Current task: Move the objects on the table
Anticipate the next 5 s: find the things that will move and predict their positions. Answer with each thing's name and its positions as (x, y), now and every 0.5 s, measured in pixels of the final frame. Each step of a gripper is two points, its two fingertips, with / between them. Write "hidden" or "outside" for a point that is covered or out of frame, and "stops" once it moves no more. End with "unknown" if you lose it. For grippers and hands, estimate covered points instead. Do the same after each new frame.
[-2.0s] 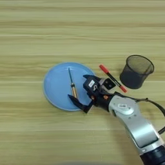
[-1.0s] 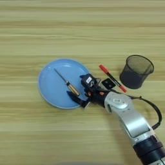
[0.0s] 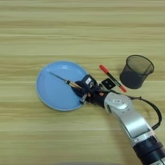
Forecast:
yellow-handled screwdriver: (65, 81) (68, 79) (71, 73) (86, 51) (119, 48) (152, 46) (157, 57) (156, 73) (155, 79) stops
black robot gripper: (71, 87)/(75, 82) (72, 86)/(76, 82) (76, 80)/(80, 75) (89, 59)/(94, 55) (120, 56)/(126, 53) (152, 54)/(158, 51) (157, 65)/(163, 63) (156, 80)/(162, 78) (154, 87)/(162, 83) (150, 87)/(164, 81) (146, 86)/(164, 79)

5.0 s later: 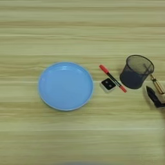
black mesh pen holder: (137, 72) (137, 72) (137, 72) (136, 72) (134, 71) (134, 71) (135, 70) (134, 69) (117, 55) (78, 70) (68, 82)
black robot gripper: (146, 86)/(164, 79) (139, 85)/(162, 77) (131, 88)/(153, 79) (126, 83)/(148, 74) (122, 78)/(144, 69) (119, 75)/(142, 67) (119, 73)/(141, 66) (119, 71)/(141, 64) (103, 60)/(122, 48) (66, 77)/(82, 60) (57, 91)/(72, 72)

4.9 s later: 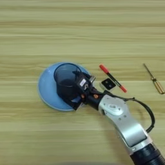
black robot gripper: (58, 90)/(72, 72) (56, 93)/(70, 74) (57, 94)/(72, 74) (62, 95)/(77, 75) (67, 95)/(82, 75) (75, 100)/(92, 79) (92, 93)/(112, 76) (98, 90)/(117, 75) (99, 88)/(119, 75) (97, 88)/(115, 76) (98, 87)/(114, 77)

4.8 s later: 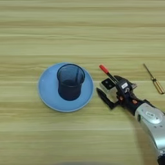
small black and white box: (108, 85) (108, 85) (109, 82) (117, 75) (128, 72) (137, 78) stops
black robot gripper: (96, 88)/(114, 76) (99, 86)/(113, 78) (102, 82)/(114, 76) (110, 75)/(122, 69) (120, 71)/(133, 66) (130, 76)/(143, 72) (128, 76)/(143, 72) (123, 75)/(144, 70) (116, 76)/(138, 67) (109, 76)/(131, 65) (106, 84)/(127, 73)

